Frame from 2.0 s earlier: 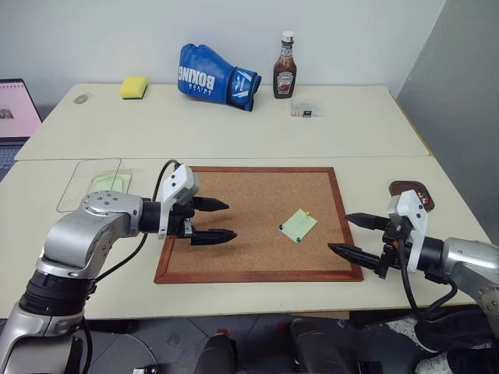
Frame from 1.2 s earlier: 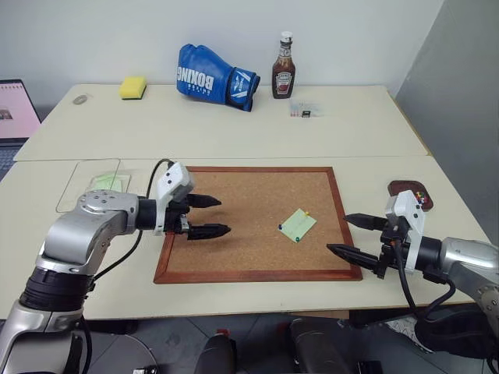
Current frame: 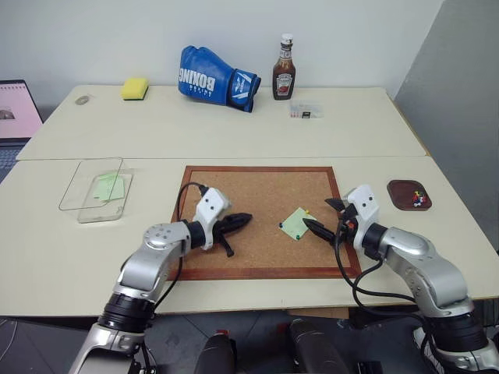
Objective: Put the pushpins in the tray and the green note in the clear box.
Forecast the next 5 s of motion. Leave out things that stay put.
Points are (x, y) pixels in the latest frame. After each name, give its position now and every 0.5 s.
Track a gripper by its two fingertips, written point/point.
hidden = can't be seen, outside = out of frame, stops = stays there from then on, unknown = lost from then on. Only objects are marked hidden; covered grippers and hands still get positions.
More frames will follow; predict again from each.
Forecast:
yellow pushpin: (308, 213) (308, 213) hidden hidden hidden hidden hidden (403, 195) stops
right gripper: (302, 219)/(324, 200) (298, 216)/(317, 202) (302, 211)/(308, 205) (301, 206)/(302, 203) (326, 194)/(329, 192) (398, 191)/(400, 189) (399, 195)/(402, 192) (389, 189)/(405, 184) (347, 209)/(366, 194) (299, 236)/(314, 210) (278, 249)/(292, 221)

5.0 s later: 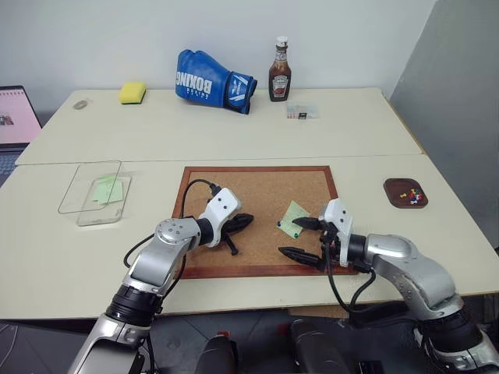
green pushpin: (296, 235) (296, 235) hidden hidden hidden hidden hidden hidden (398, 182) stops
right gripper: (278, 249)/(292, 221) (281, 241)/(290, 226) (287, 231)/(288, 229) (291, 205)/(292, 203) (358, 192)/(360, 190) (397, 185)/(400, 183) (396, 187)/(400, 185) (381, 170)/(409, 164) (291, 221)/(308, 196) (268, 226)/(285, 202) (264, 225)/(282, 202)

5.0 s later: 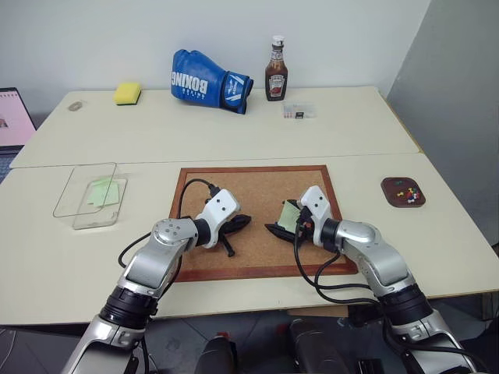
green paper note: (289, 217) (288, 221) (288, 220) (288, 219) (288, 219) (296, 211) (304, 202) (310, 193) (302, 200) (294, 208) (288, 213)
left gripper: (252, 219)/(251, 217) (250, 219)/(249, 217) (250, 219)/(249, 217) (250, 219)/(249, 217) (250, 219)/(249, 217) (251, 219)/(250, 217) (251, 219)/(250, 217) (252, 221)/(251, 217) (267, 221)/(263, 213) (281, 221)/(276, 208) (295, 217)/(287, 204)
right gripper: (264, 225)/(282, 202) (274, 199)/(295, 172) (269, 209)/(285, 187) (263, 219)/(275, 203) (260, 227)/(267, 216) (267, 217)/(273, 209) (274, 208)/(278, 202) (280, 199)/(281, 196) (273, 210)/(275, 207) (267, 221)/(269, 218) (261, 230)/(264, 228)

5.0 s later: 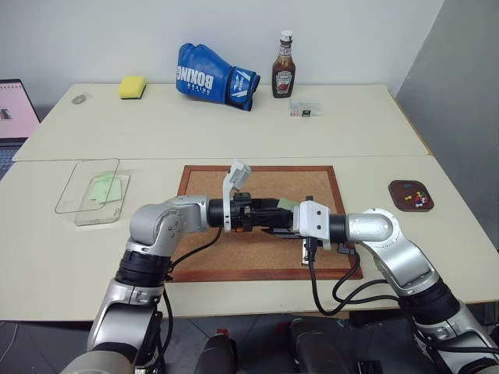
green paper note: (288, 213) (287, 212) (266, 212) (268, 205) (329, 196) (349, 201) (347, 205) (348, 204) (348, 204) (287, 161) hidden
left gripper: (295, 217)/(287, 204) (292, 210)/(290, 205) (270, 206)/(269, 204) (272, 199)/(271, 196) (341, 190)/(339, 188) (360, 194)/(359, 193) (357, 199)/(356, 198) (357, 198)/(356, 196) (357, 198)/(356, 196) (294, 153)/(291, 152) (136, 157)/(133, 156)
right gripper: (261, 230)/(264, 228) (259, 231)/(260, 226) (260, 223)/(261, 218) (305, 170)/(306, 167) (416, 185)/(419, 182) (412, 185)/(415, 183) (408, 185)/(410, 182) (404, 186)/(409, 182) (395, 188)/(413, 182) (363, 165)/(392, 156) (273, 170)/(293, 143)

